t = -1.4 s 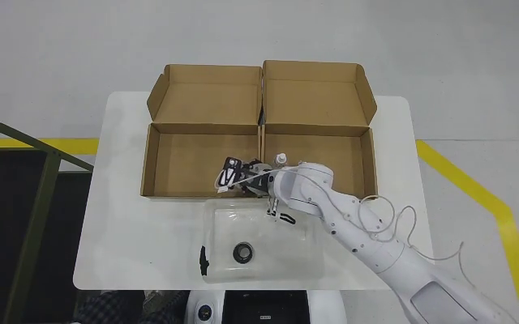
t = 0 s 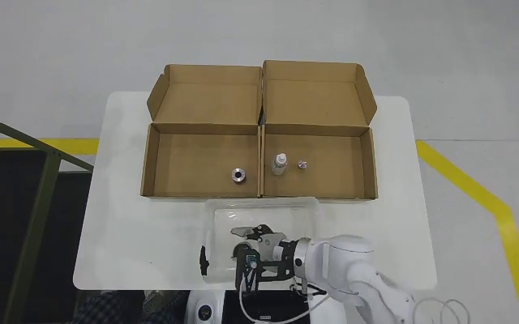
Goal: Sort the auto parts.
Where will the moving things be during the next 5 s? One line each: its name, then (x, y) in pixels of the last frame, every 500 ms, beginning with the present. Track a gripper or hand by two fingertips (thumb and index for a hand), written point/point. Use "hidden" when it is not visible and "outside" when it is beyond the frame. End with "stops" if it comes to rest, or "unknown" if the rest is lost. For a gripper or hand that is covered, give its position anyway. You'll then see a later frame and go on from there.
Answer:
black cylindrical sleeve: (243, 253) (243, 253) (243, 253) (242, 252) (239, 249) (241, 238) (249, 223) (264, 210) (281, 197) (293, 188) (273, 185)
robot's right gripper: (233, 257)/(236, 227) (245, 270)/(246, 231) (243, 270)/(241, 231) (240, 267)/(238, 234) (236, 262)/(235, 238) (235, 251)/(235, 225) (241, 237)/(245, 208) (259, 221)/(265, 191) (271, 210)/(281, 178) (282, 200)/(294, 168) (263, 197)/(273, 166)

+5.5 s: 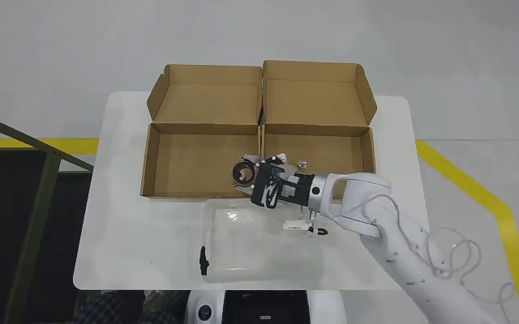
black cylindrical sleeve: (245, 173) (236, 154) stops
human hand: outside outside outside (102, 305)/(65, 311) (98, 308)/(60, 317) (91, 312)/(51, 322) outside outside outside outside outside
robot's right gripper: (236, 185)/(244, 158) (228, 163)/(237, 140) (222, 155)/(231, 134) (224, 157)/(233, 137) (225, 160)/(234, 140) (214, 172)/(235, 123) (230, 178)/(258, 124) (283, 180)/(320, 133) (335, 192)/(381, 154) (366, 210)/(415, 177) (372, 214)/(421, 184)

